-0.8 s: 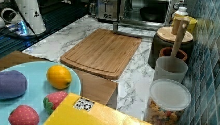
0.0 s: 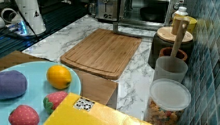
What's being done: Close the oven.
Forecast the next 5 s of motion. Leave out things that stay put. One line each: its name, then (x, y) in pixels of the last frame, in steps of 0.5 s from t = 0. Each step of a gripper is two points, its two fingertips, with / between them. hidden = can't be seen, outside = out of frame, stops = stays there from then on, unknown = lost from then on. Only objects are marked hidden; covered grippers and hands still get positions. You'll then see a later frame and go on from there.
robot gripper: outside outside outside (136, 26)/(138, 26) (136, 27)/(138, 27) (137, 29)/(138, 29) (137, 30)/(138, 30) (136, 31)/(138, 31) (136, 31)/(138, 32) (135, 29)/(137, 30) (135, 28)/(136, 29)

